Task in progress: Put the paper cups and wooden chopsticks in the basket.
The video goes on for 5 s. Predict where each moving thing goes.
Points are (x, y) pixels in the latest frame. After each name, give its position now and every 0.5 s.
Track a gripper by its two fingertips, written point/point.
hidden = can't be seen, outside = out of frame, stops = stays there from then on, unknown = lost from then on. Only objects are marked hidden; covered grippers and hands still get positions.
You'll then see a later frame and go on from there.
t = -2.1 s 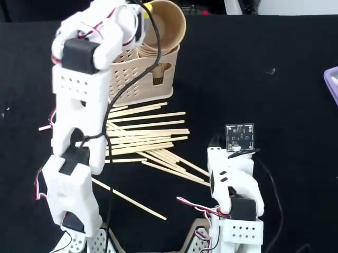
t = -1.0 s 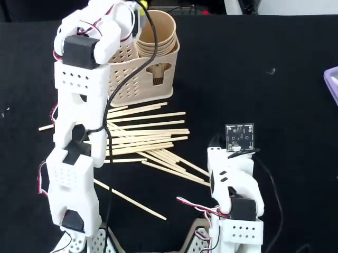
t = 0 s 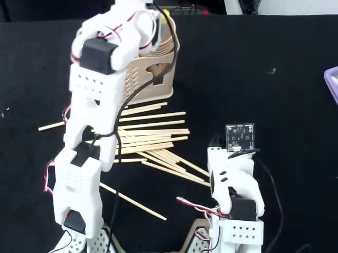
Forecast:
left gripper: (148, 33)/(152, 33) (90, 36)/(95, 36) (74, 37)/(78, 37) (76, 41)/(80, 41) (54, 83)/(58, 83) (52, 134)/(56, 134) (54, 146)/(58, 146) (55, 148)/(59, 148) (56, 149)/(60, 149) stops
right gripper: (217, 135)/(220, 135) (220, 128)/(223, 128) (241, 106)/(247, 106) (262, 68)/(269, 67) (226, 17)/(231, 16) (182, 24)/(187, 23) (172, 22)/(176, 21) (170, 14)/(175, 13) (167, 12)/(171, 10) (159, 18)/(163, 17) (152, 25)/(155, 24)

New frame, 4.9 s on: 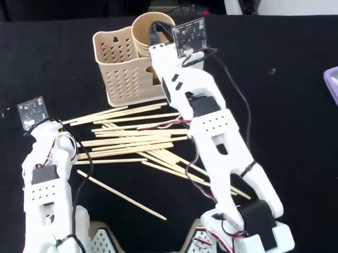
wooden chopstick: (187, 178) (187, 178) (187, 178) (187, 178) (187, 178) (187, 178) (188, 174) (189, 170) (187, 147) (184, 121) (176, 76)
wooden chopstick: (206, 173) (206, 173) (206, 173) (206, 173) (206, 173) (206, 173) (203, 173) (199, 173) (198, 152) (195, 127) (181, 84)
wooden chopstick: (124, 149) (124, 149) (124, 149) (124, 149) (124, 149) (124, 149) (124, 147) (123, 143) (122, 140) (121, 141) (121, 154)
wooden chopstick: (125, 152) (125, 152) (125, 152) (125, 152) (125, 152) (125, 152) (125, 150) (124, 148) (124, 144) (123, 146) (123, 160)
wooden chopstick: (160, 162) (160, 162) (160, 162) (160, 162) (160, 162) (160, 162) (162, 161) (164, 159) (162, 149) (161, 148) (160, 165)
right gripper: (153, 23)/(157, 22) (146, 33)/(150, 32) (147, 35)/(151, 34) (153, 17)/(157, 16) (185, 120)/(189, 118) (176, 160)/(187, 146) (177, 167)/(186, 156) (180, 167)/(184, 161) (180, 146)/(185, 141) (177, 121)/(184, 116) (171, 74)/(183, 69)

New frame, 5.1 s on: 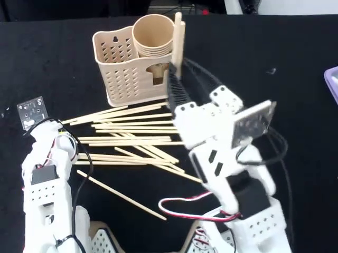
wooden chopstick: (175, 66) (126, 31) (108, 15) (115, 27) (101, 41) (112, 56) stops
wooden chopstick: (178, 74) (128, 36) (111, 22) (119, 34) (113, 54) stops
wooden chopstick: (122, 195) (122, 195) (122, 195) (122, 195) (122, 195) (122, 195) (122, 195) (122, 195) (122, 195) (123, 194) (138, 166)
left gripper: (57, 150)/(61, 150) (57, 150)/(61, 150) (57, 151)/(61, 151) (57, 151)/(61, 151) (57, 151)/(61, 151) (57, 151)/(61, 151) (57, 151)/(61, 151) (43, 159)/(47, 158) (29, 167)/(33, 165) stops
right gripper: (171, 64)/(184, 60) (120, 32)/(133, 27) (98, 0)/(109, 0) (101, 9)/(110, 5) (104, 15)/(126, 8) (125, 84)/(142, 74) (138, 164)/(147, 149) (133, 185)/(141, 168) (128, 206)/(135, 188) (132, 200)/(135, 195) (147, 171)/(149, 166)

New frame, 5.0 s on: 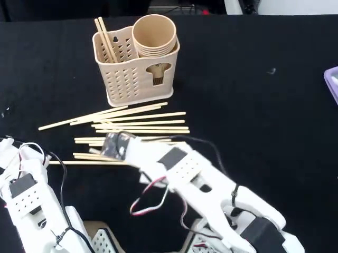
wooden chopstick: (138, 166) (131, 174) stops
wooden chopstick: (123, 138) (123, 138) (121, 137) (120, 137) (120, 137) (120, 140) (122, 147) (127, 153) (129, 156) stops
wooden chopstick: (123, 141) (123, 141) (121, 141) (119, 141) (119, 141) (120, 143) (120, 148) (120, 153) (120, 156) (120, 157) (123, 161)
wooden chopstick: (137, 144) (137, 142) (135, 144) (133, 146) (133, 146) (135, 147) (138, 151) (142, 158) (144, 164) (144, 167) (144, 168)
wooden chopstick: (121, 157) (121, 157) (123, 157) (124, 157) (124, 157) (124, 157) (124, 157) (124, 159) (125, 161) (125, 162) (127, 164)
wooden chopstick: (98, 163) (98, 163) (94, 160) (92, 158) stops
right gripper: (147, 171)/(149, 166) (138, 174)/(148, 151) (139, 165)/(146, 150) (138, 158)/(145, 145) (135, 154)/(145, 135) (135, 152)/(143, 137) (137, 154)/(142, 146) (143, 162)/(146, 155) (139, 169)/(146, 156) (135, 172)/(143, 155) (136, 172)/(143, 160)

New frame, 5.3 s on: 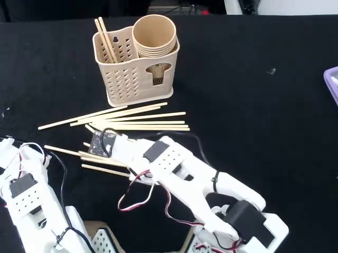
wooden chopstick: (125, 163) (129, 172) (129, 174) (129, 177) stops
wooden chopstick: (144, 169) (144, 171) (143, 172) (141, 176) (140, 176) (137, 179) (135, 165) (129, 140) (121, 116) (111, 85) (101, 52)
wooden chopstick: (128, 166) (128, 168) (127, 170) (126, 173) (126, 173) (124, 177) (122, 163) (115, 134) (103, 107) (91, 69) (89, 40)
wooden chopstick: (126, 157) (124, 156) (124, 156) (121, 160) (119, 164) (118, 166) (140, 177) (155, 183) stops
right gripper: (137, 172)/(142, 162) (138, 175)/(143, 166) (137, 178)/(142, 167) (134, 183)/(139, 172) (135, 182)/(138, 175) (135, 182)/(137, 177) (135, 168)/(138, 163) (128, 143)/(132, 138) (116, 118)/(121, 112) (110, 91)/(116, 85) (96, 53)/(103, 48)

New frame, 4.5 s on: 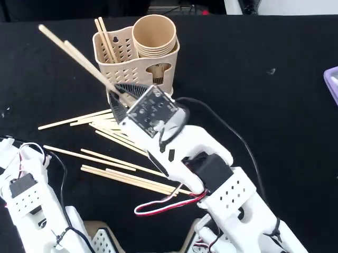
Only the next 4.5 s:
wooden chopstick: (111, 85) (101, 52) (106, 52) (111, 52) (116, 53) (112, 56) stops
wooden chopstick: (91, 69) (89, 40) (96, 47) (103, 54) (110, 61) stops
left gripper: (29, 167)/(33, 165) (29, 167)/(33, 165) (29, 167)/(33, 165) (29, 167)/(33, 165) (29, 167)/(33, 165) (35, 163)/(39, 162) (70, 152)/(74, 154) (115, 169)/(119, 174) (116, 168)/(123, 178) (118, 164)/(126, 178)
right gripper: (110, 91)/(116, 85) (96, 53)/(103, 48) (98, 47)/(110, 41) (101, 40)/(116, 34) (104, 33)/(123, 27) (125, 42)/(148, 33) (211, 109)/(232, 106) (217, 137)/(227, 136) (217, 139)/(225, 138) (215, 140)/(224, 139)

